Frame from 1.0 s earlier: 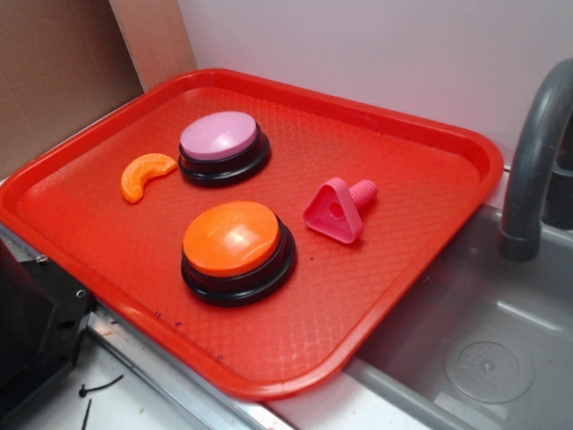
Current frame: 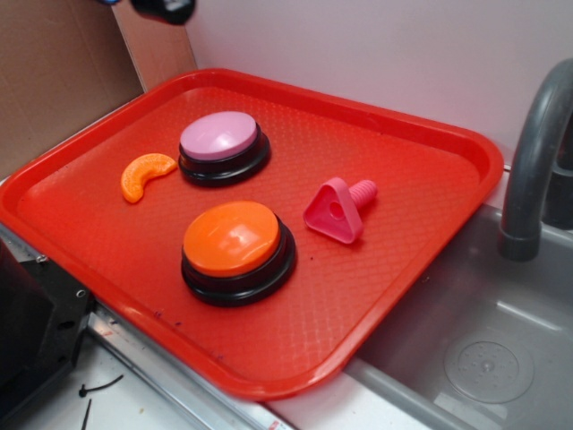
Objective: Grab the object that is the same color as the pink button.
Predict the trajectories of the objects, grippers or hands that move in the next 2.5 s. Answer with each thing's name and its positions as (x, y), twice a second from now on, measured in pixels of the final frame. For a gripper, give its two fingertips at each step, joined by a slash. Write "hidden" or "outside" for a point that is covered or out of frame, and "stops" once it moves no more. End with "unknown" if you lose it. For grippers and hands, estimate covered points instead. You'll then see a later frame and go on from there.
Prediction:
robot's right gripper: (121, 1)/(172, 12) (267, 52)/(341, 66) (333, 123)/(406, 144) (339, 164)/(408, 188) (322, 201)/(387, 226) (329, 215)/(364, 230)

